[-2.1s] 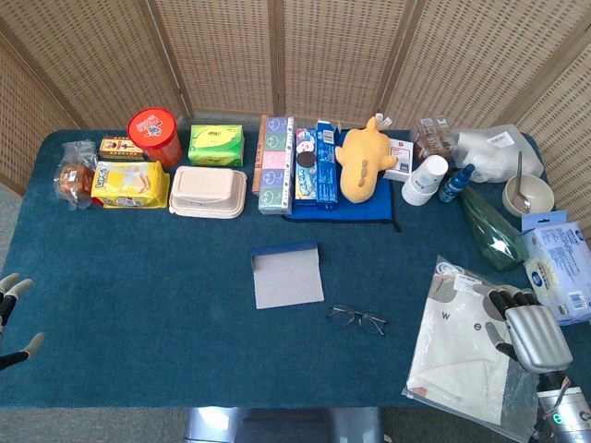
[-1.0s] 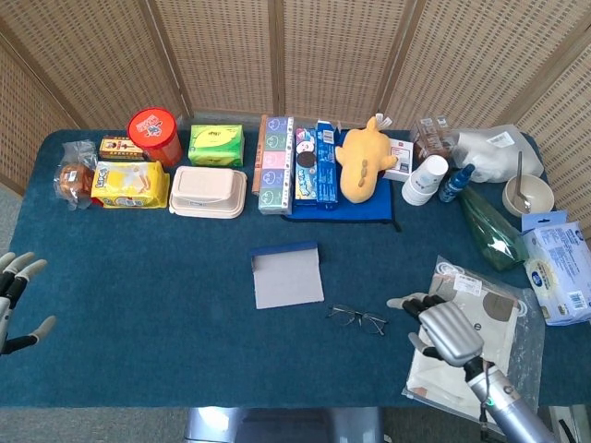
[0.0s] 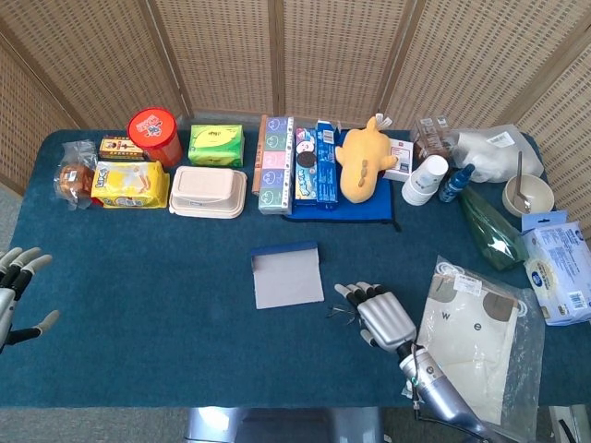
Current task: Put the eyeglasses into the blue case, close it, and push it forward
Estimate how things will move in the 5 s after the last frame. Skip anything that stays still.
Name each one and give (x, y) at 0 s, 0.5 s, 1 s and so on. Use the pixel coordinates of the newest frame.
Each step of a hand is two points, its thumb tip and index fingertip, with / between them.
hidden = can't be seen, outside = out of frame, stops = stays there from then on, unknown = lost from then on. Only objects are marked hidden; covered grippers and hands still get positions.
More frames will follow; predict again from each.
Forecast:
thin-framed eyeglasses: (357, 319) (357, 319) (357, 319) (356, 315) (353, 307) (341, 308) (304, 305) (294, 291) (288, 282) (284, 281) (284, 281)
left robot hand: (57, 312)/(52, 258) (55, 313)/(49, 259) (50, 313)/(42, 259) (47, 313)/(39, 259) (46, 312)/(38, 258) (46, 311)/(37, 258) (41, 313)/(30, 259) (37, 314)/(27, 259) (35, 314)/(23, 260) stops
right robot hand: (362, 332)/(336, 287) (356, 332)/(332, 290) (352, 329)/(330, 289) (353, 319)/(338, 292) (352, 312)/(342, 295) (340, 312)/(329, 295) (306, 310)/(292, 292) (296, 295)/(281, 277) (292, 286)/(274, 269) (289, 284)/(265, 261) (287, 283)/(252, 248)

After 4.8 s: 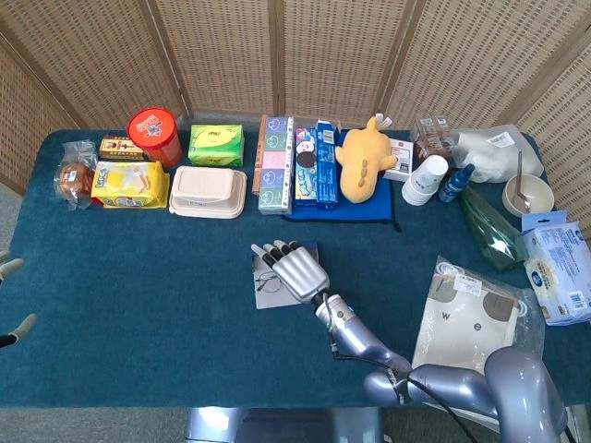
thin-framed eyeglasses: (284, 281) (284, 280) (285, 275) (286, 265) (286, 261) (286, 261) (286, 261) (291, 270) (307, 287) (314, 303) (313, 314)
blue glasses case: (287, 275) (287, 275) (287, 275) (287, 275) (287, 275) (287, 275) (287, 275) (294, 284) (308, 301) (316, 318) (317, 330)
left robot hand: (35, 316)/(23, 261) (31, 316)/(18, 261) (31, 316)/(18, 261) (35, 314)/(23, 260) (37, 315)/(25, 261) (38, 317)/(28, 263) (44, 316)/(34, 262) (43, 317)/(33, 263) (47, 317)/(38, 264) (48, 320)/(39, 266) (45, 323)/(36, 268)
right robot hand: (288, 283)/(252, 246) (286, 281)/(252, 249) (287, 275)/(258, 241) (289, 265)/(261, 228) (288, 263)/(262, 228) (285, 265)/(261, 234) (272, 272)/(259, 237) (263, 279)/(261, 256) (284, 287)/(284, 268) (290, 305)/(290, 284) (284, 322)/(283, 299)

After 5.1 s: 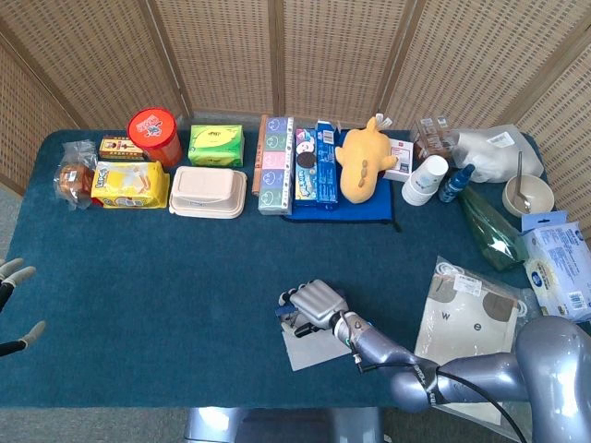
thin-framed eyeglasses: (312, 316) (325, 333) (333, 341) (339, 348) (343, 354) (345, 357) (348, 358) (350, 361) stops
blue glasses case: (317, 331) (331, 351) (339, 359) (344, 366) (349, 373) (351, 375) (351, 375) (351, 378) (349, 381) stops
left robot hand: (43, 323)/(35, 269) (51, 322)/(42, 269) (52, 322)/(43, 269) (57, 321)/(50, 268) (59, 321)/(52, 268) (62, 320)/(57, 267) (66, 319)/(61, 266) (67, 320)/(63, 266) (65, 321)/(59, 267) (57, 322)/(50, 269) (42, 319)/(30, 263)
right robot hand: (283, 325)/(281, 302) (298, 341)/(296, 318) (306, 345)/(304, 323) (316, 349)/(315, 328) (321, 355)/(319, 334) (329, 356)/(328, 333) (346, 352)/(345, 331) (355, 354)/(352, 334) (353, 356)/(349, 333) (345, 355)/(338, 322) (357, 376)/(340, 322)

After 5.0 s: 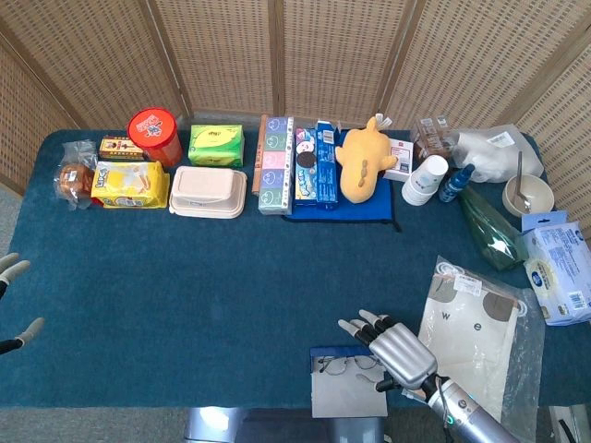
left robot hand: (42, 319)/(30, 263) (25, 318)/(0, 264) (11, 319)/(0, 265) (3, 322)/(0, 268) outside outside outside outside outside outside outside
right robot hand: (357, 376)/(340, 322) (383, 387)/(356, 336) (403, 399)/(371, 354) (412, 413)/(382, 372) (415, 418)/(383, 378) (415, 419)/(385, 380) (415, 418)/(386, 379) (414, 420)/(388, 378) (408, 416)/(385, 375) (400, 415)/(383, 375) (392, 418)/(378, 377)

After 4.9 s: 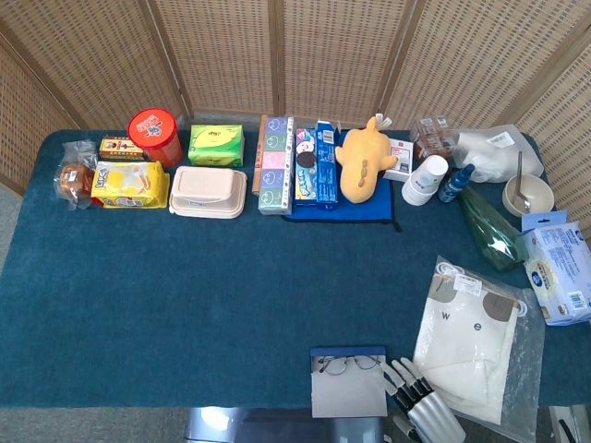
thin-framed eyeglasses: (350, 365) (350, 365) (350, 365) (350, 365) (349, 364) (348, 364) (344, 359) (337, 354) (329, 350) (326, 350) hidden
blue glasses case: (348, 382) (348, 382) (348, 382) (348, 382) (349, 377) (347, 372) (344, 370) (337, 363) (328, 353) (326, 352) (323, 348)
right robot hand: (394, 418)/(380, 379) (383, 419)/(370, 366) (381, 419)/(366, 362) (380, 417)/(363, 361) (378, 409)/(357, 366) (370, 399)/(362, 378) (368, 398)/(360, 379) (361, 387)/(353, 368) (349, 371)/(336, 347) (342, 362)/(322, 339) (335, 351)/(313, 328)

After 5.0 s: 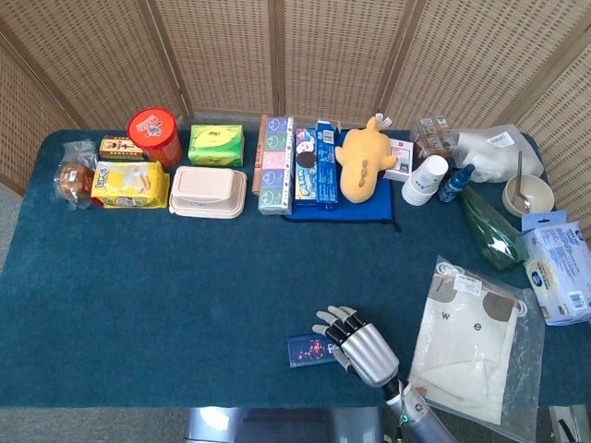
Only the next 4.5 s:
blue glasses case: (323, 348) (321, 346) (320, 345) (320, 345) (320, 344) (320, 318) (327, 292) (331, 281) stops
left robot hand: outside outside outside outside outside outside outside (17, 327)/(0, 272) (29, 327)/(13, 272) (43, 321)/(27, 267)
right robot hand: (335, 351)/(313, 328) (331, 347)/(308, 322) (334, 353)/(305, 317) (341, 362)/(305, 322) (331, 358)/(301, 330) (329, 332)/(302, 303) (333, 306)/(309, 278) (350, 288)/(326, 255) (408, 295)/(388, 255) (473, 320)/(464, 279)

